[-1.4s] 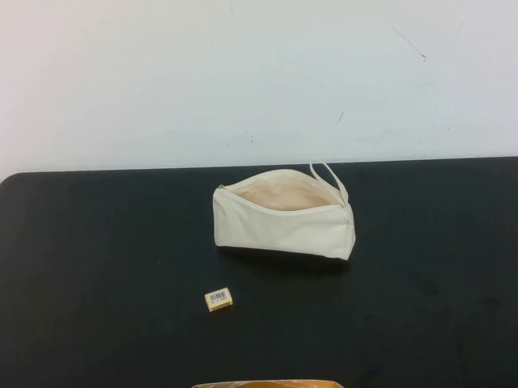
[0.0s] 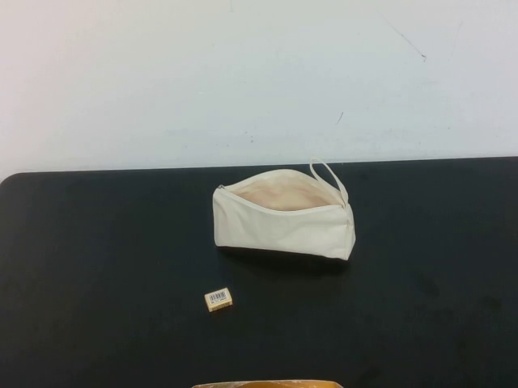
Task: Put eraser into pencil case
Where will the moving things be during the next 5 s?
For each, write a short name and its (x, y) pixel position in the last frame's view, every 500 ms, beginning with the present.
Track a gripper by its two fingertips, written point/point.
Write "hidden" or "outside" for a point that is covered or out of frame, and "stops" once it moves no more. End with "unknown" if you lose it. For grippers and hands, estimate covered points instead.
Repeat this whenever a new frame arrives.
small yellow eraser with barcode: (219, 299) (219, 299) (219, 299) (219, 299) (219, 299) (219, 299) hidden (215, 311) hidden (283, 159) hidden
robot's left gripper: outside outside outside outside (66, 253)/(66, 253) (201, 268)/(206, 274) (219, 284)/(235, 308) (223, 296)/(231, 306) (268, 214)/(279, 221) (280, 138)/(300, 148) (220, 57)/(238, 63)

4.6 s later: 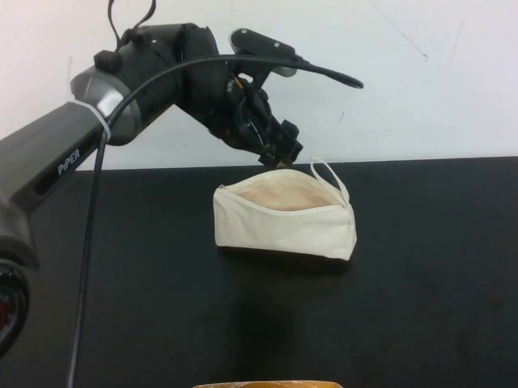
robot's left gripper: (264, 135)/(299, 150) (208, 21)/(220, 25) outside outside (19, 189)/(20, 189) (130, 354)/(130, 354) (37, 362)/(37, 362) outside outside outside outside

